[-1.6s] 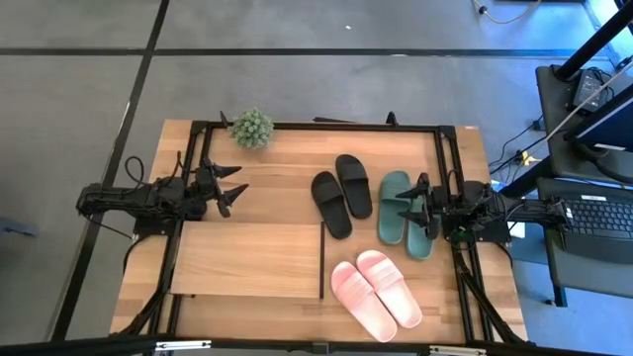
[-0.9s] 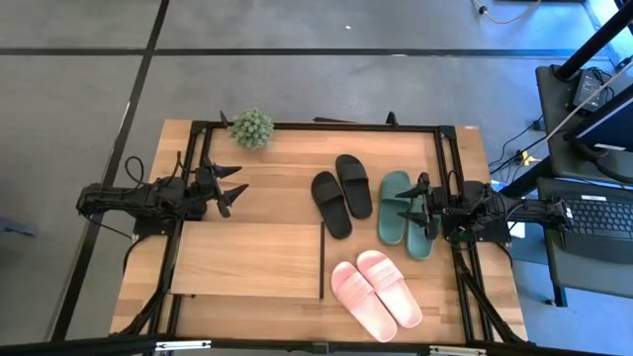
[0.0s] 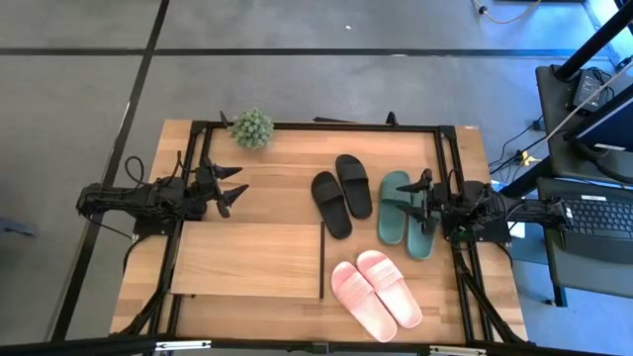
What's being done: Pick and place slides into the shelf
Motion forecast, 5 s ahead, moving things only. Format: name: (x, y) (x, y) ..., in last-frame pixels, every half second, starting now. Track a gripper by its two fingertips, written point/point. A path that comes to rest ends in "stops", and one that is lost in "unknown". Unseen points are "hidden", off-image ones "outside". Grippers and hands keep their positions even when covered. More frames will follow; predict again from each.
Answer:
robot's left gripper: (244, 170)/(250, 186) (243, 169)/(249, 185) (243, 169)/(249, 185) (243, 168)/(247, 184) (260, 147)/(269, 163) (304, 135)/(311, 151) (324, 150)/(327, 164) (324, 158)/(328, 167) (323, 171)/(327, 179) (320, 178)/(326, 185) (321, 184)/(326, 191)

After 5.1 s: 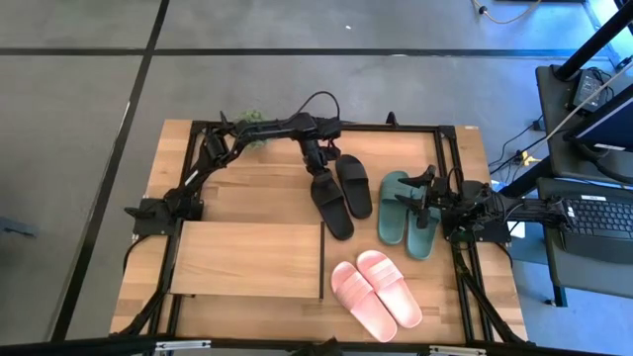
black slide sandal: (332, 207) (333, 210) (334, 214) (335, 218) stops
robot's left gripper: (323, 185)/(328, 192) (327, 189)/(331, 196) (328, 192)/(331, 198) (332, 198)/(332, 199) (327, 192)/(328, 193) (332, 192)/(332, 193) (332, 196)/(334, 199) (327, 187)/(332, 193) (330, 190)/(335, 196) stops
robot's right gripper: (395, 195)/(399, 180) (395, 195)/(399, 180) (395, 195)/(399, 180) (395, 195)/(399, 180) (394, 206)/(395, 190) (386, 205)/(389, 189) (384, 205)/(386, 189) (382, 206)/(385, 190) (376, 208)/(378, 192) (356, 233)/(353, 216) (342, 239)/(339, 223)

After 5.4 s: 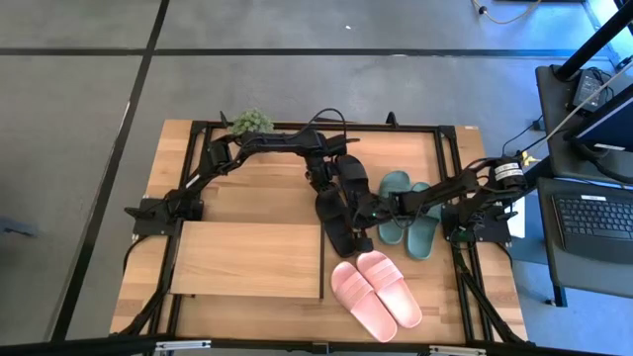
black slide sandal: (336, 222) (336, 221) (336, 220) (335, 212) (332, 187) (313, 145) (285, 137) (274, 167) (267, 206) (261, 244) (255, 249)
black slide sandal: (353, 186) (353, 186) (353, 186) (353, 186) (355, 185) (354, 174) stops
robot's left gripper: (327, 202)/(332, 207) (332, 205)/(335, 208) (333, 204)/(333, 204) (332, 197)/(332, 197) (331, 177)/(331, 177) (313, 140)/(313, 140) (275, 136)/(275, 136) (261, 180)/(261, 180) (235, 227)/(235, 227) (252, 230)/(252, 230) (248, 240)/(248, 240)
robot's right gripper: (338, 235)/(336, 220) (340, 233)/(338, 217) (340, 232)/(339, 217) (345, 229)/(343, 213) (356, 222)/(357, 205) (356, 221)/(357, 205) (356, 221)/(357, 205) (355, 221)/(356, 205) (352, 219)/(354, 204) (349, 209)/(352, 194) (349, 210)/(352, 194)

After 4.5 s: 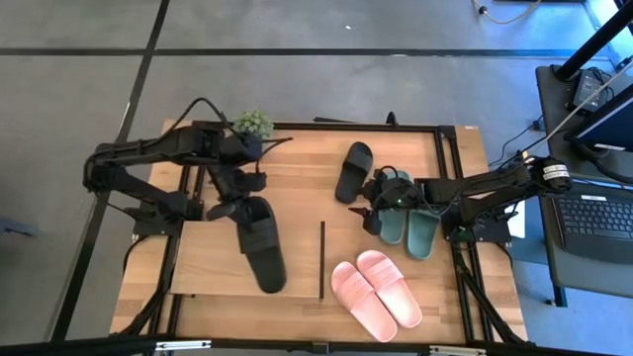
black slide sandal: (261, 244) (255, 249) (249, 253) (244, 256) (246, 254) stops
robot's left gripper: (252, 230)/(252, 230) (248, 240)/(248, 240) (248, 237)/(248, 237) (243, 238)/(243, 238) (245, 232)/(245, 233) (246, 229)/(246, 230) (247, 221)/(249, 226) (244, 212)/(246, 218) (240, 184)/(242, 193) (253, 191)/(255, 204) (258, 220)/(260, 234)

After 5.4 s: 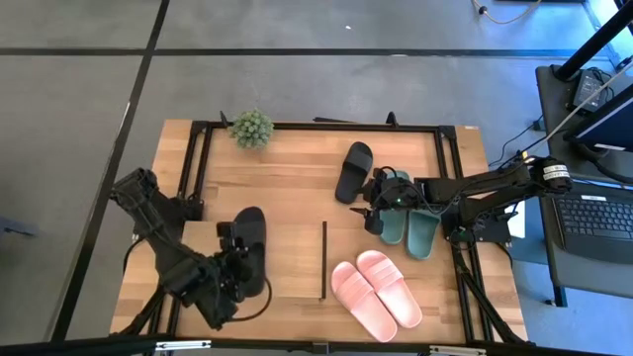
black slide sandal: (248, 251) (248, 251) (248, 251) (248, 251) (248, 251) (248, 251) (244, 261) (240, 270) (233, 269) (227, 269) (220, 268)
wooden shelf: (250, 259) (250, 259) (250, 259) (250, 259) (250, 259) (250, 259) (249, 267) (248, 276) stops
robot's left gripper: (253, 244)/(254, 258) (252, 237)/(254, 249) (251, 232)/(253, 244) (251, 233)/(253, 245) (252, 233)/(254, 246) (252, 236)/(252, 241) (252, 244)/(252, 245) (249, 247)/(249, 248) (244, 257)/(244, 257) (236, 254)/(236, 255) (232, 249)/(232, 249)

